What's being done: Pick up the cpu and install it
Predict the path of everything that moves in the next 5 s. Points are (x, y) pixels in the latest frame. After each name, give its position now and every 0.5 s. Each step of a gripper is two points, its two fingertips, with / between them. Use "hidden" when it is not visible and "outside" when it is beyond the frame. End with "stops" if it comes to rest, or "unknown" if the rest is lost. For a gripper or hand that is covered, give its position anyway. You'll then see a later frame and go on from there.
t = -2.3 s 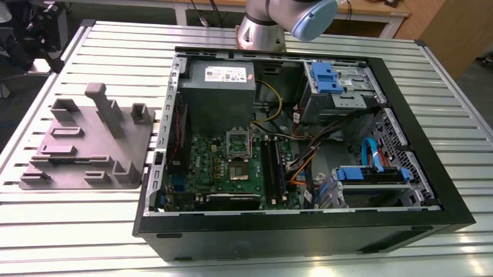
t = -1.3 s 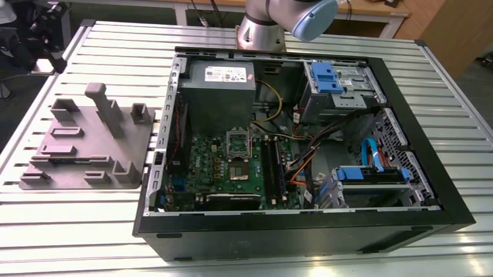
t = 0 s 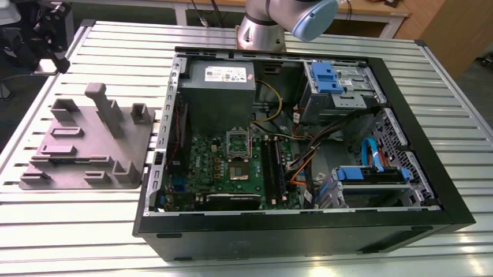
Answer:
square silver CPU: (47, 67) (48, 67) (50, 67) (51, 67) (51, 67) (52, 67) (53, 67) (54, 67) stops
gripper: (65, 77)/(40, 77) (67, 77)/(41, 77) (68, 77)/(42, 77) (69, 77)/(43, 77) (70, 77)/(44, 77) (71, 77)/(45, 77) (71, 77)/(46, 77) (73, 77)/(47, 77) stops

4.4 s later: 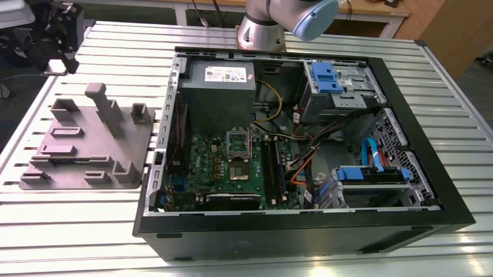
square silver CPU: (56, 68) (57, 68) (59, 68) (62, 68) (62, 68) (64, 68) stops
gripper: (74, 77)/(49, 77) (75, 77)/(49, 77) (76, 77)/(51, 77) (80, 77)/(54, 77) (81, 77)/(55, 77) (82, 77)/(56, 77) stops

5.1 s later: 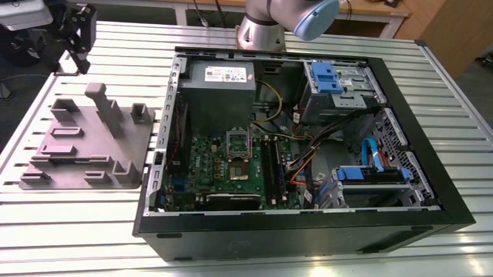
square silver CPU: (67, 68) (69, 68) (70, 68) (72, 68) (72, 68) (73, 68) (74, 68) stops
gripper: (85, 77)/(60, 77) (86, 77)/(61, 77) (88, 77)/(62, 77) (89, 77)/(64, 77) (90, 77)/(65, 77) (91, 77)/(66, 77) (92, 77)/(67, 77) stops

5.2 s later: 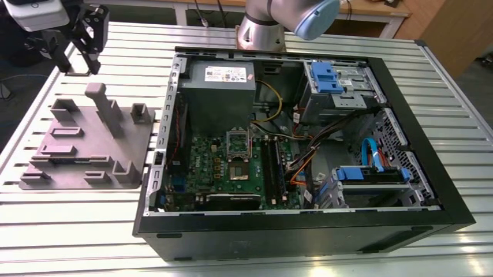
square silver CPU: (78, 68) (79, 68) (80, 68) (80, 68) (82, 69) (84, 69) (84, 69) (90, 69) (99, 69) (111, 70) (116, 70)
gripper: (96, 77)/(71, 77) (97, 77)/(71, 77) (97, 77)/(72, 77) (98, 77)/(73, 77) (101, 77)/(75, 77) (102, 77)/(77, 77) (102, 77)/(77, 77) (106, 77)/(81, 77) (116, 78)/(91, 77) (127, 78)/(102, 77) (133, 78)/(109, 77)

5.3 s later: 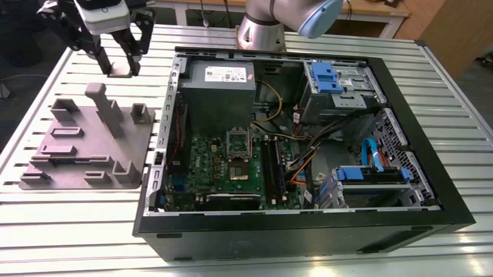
square silver CPU: (119, 70) (123, 70) (126, 71) (128, 71) (131, 71) (134, 71) (136, 71) (138, 71) stops
gripper: (136, 78)/(111, 77) (139, 78)/(114, 77) (142, 78)/(117, 77) (144, 78)/(119, 77) (146, 78)/(122, 78) (149, 78)/(125, 78) (151, 78)/(127, 78) (153, 78)/(128, 78) stops

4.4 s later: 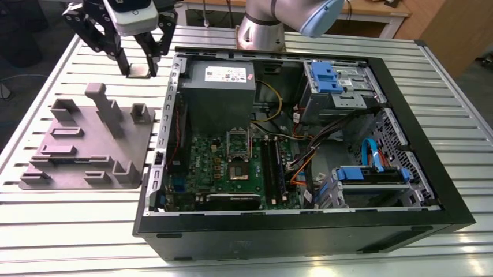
square silver CPU: (139, 71) (141, 71) (143, 71) (146, 72) (152, 72) (155, 75) (156, 81) (169, 82) (183, 84) (198, 85) (206, 85)
gripper: (154, 78)/(130, 78) (156, 78)/(132, 78) (158, 78)/(134, 78) (160, 78)/(136, 78) (167, 79)/(142, 78) (171, 80)/(146, 80) (171, 88)/(146, 87) (182, 89)/(158, 89) (197, 90)/(173, 90) (212, 91)/(188, 91) (226, 92)/(202, 92)

